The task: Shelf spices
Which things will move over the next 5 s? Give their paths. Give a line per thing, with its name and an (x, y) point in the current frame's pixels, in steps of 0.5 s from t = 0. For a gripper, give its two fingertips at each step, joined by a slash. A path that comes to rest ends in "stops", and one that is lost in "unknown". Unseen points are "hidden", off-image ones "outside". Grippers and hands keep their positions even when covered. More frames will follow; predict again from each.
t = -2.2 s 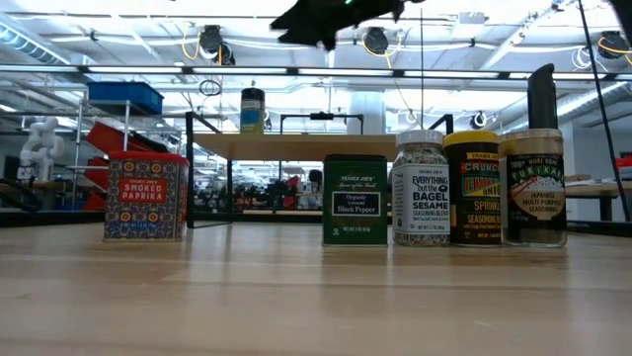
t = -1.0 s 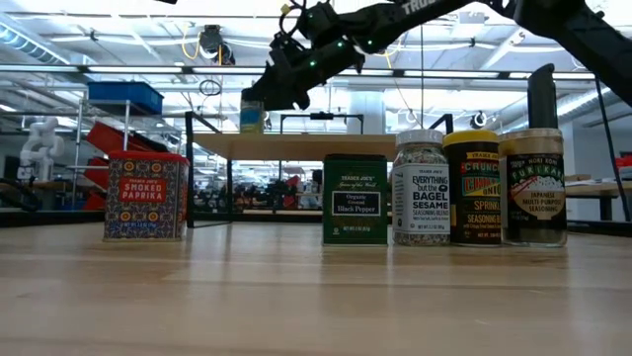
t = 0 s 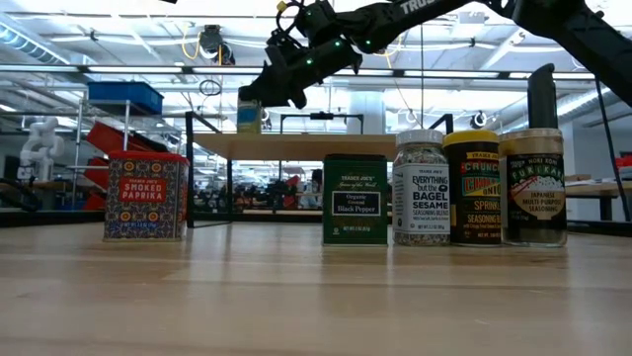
oregano jar with black lid: (250, 111) (257, 98) (268, 78) (293, 30) (300, 9) (261, 62) (224, 90) (210, 108) (215, 147) (221, 173) (224, 178)
robot's right gripper: (243, 96)/(249, 103) (243, 87)/(250, 96) (261, 50)/(264, 64) outside/(272, 5) outside (240, 11)/(235, 48) (219, 45)/(224, 69) (195, 72)/(205, 91) (211, 112)/(220, 122) (210, 141)/(220, 149) (211, 149)/(221, 156)

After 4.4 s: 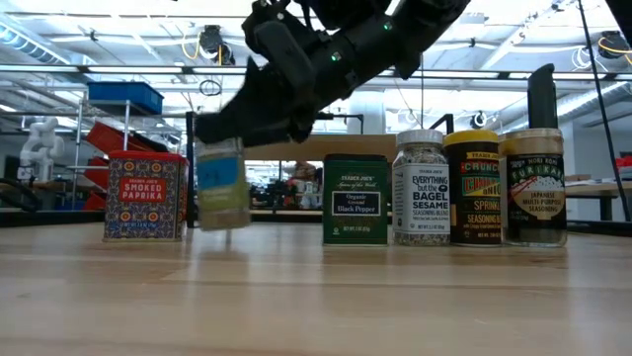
oregano jar with black lid: (220, 172) (223, 177) (227, 181) (229, 185) (229, 185) (229, 185) (229, 185) (229, 185) (226, 185) (219, 185) (219, 185)
robot's right gripper: (210, 136)/(220, 145) (210, 148)/(221, 156) (210, 149)/(221, 157) (209, 151)/(223, 161) (208, 148)/(222, 157) (203, 134)/(221, 150) (216, 150)/(234, 165) (221, 155)/(232, 163) (217, 150)/(226, 155) (213, 145)/(223, 152) (212, 143)/(224, 152)

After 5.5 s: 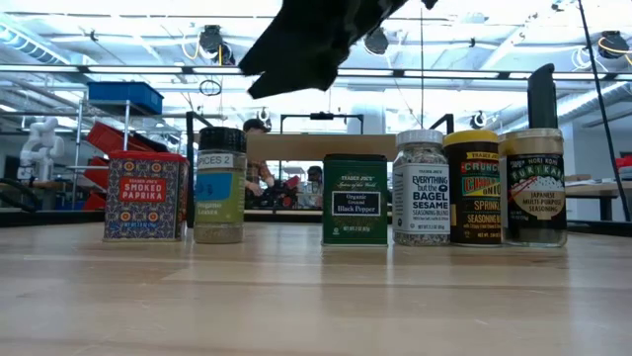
robot's left gripper: outside outside outside outside outside outside outside outside outside (198, 33)/outside (176, 98)/(174, 73)
robot's right gripper: (249, 71)/(254, 93) (348, 62)/(345, 87) outside/(420, 19) outside/(483, 6) outside outside (609, 11)/(588, 25) outside outside stops

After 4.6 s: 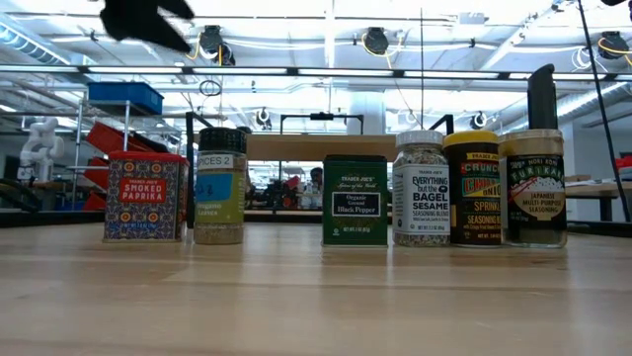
robot's left gripper: (192, 49)/(193, 17) (172, 110)/(168, 86) (164, 146)/(161, 146) (159, 159)/(155, 161) (153, 167)/(142, 167) (156, 169)/(145, 169) (150, 198)/(138, 207) (156, 196)/(142, 201) (155, 194)/(140, 198) (164, 187)/(150, 187) (160, 187)/(148, 185)

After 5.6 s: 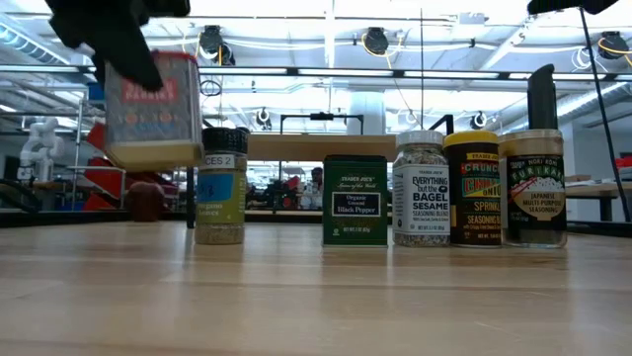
red smoked paprika tin: (153, 112) (184, 53) (220, 28) (237, 38) (242, 44) (260, 44) (261, 43) (263, 42) (263, 44) (282, 35) (342, 40)
robot's left gripper: (167, 117)/(157, 89) (202, 53)/(186, 5) (239, 42)/(234, 2) (242, 44)/(237, 6) (247, 51)/(244, 17) (265, 54)/(266, 20) (267, 54)/(267, 19) (271, 53)/(271, 18) (278, 43)/outside outside outside
robot's right gripper: outside/(528, 10) outside outside/(326, 19) (289, 11)/(293, 56) (275, 3)/(276, 52) (276, 19)/(278, 59) (278, 31)/(279, 59) (278, 30)/(279, 58) (277, 29)/(277, 56) (290, 28)/(290, 51) (348, 35)/(350, 47)

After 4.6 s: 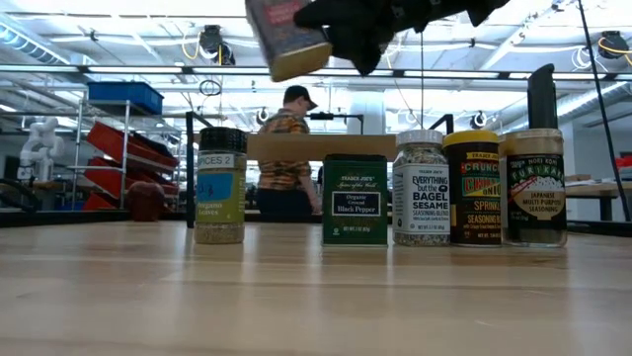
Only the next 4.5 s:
red smoked paprika tin: (287, 33) (351, 49) (387, 93) (392, 109) (399, 113) (406, 117) (411, 116) stops
robot's left gripper: outside outside outside outside outside outside outside outside outside (252, 63)/(259, 44)
robot's right gripper: (299, 23)/(299, 45) (359, 41)/(361, 51) (392, 95)/(394, 101) (396, 105)/(397, 109) (403, 113)/(404, 118) (408, 120)/(409, 124) (416, 118)/(416, 122) (421, 114)/(420, 118) (420, 112)/(419, 116) (448, 64)/(447, 73)

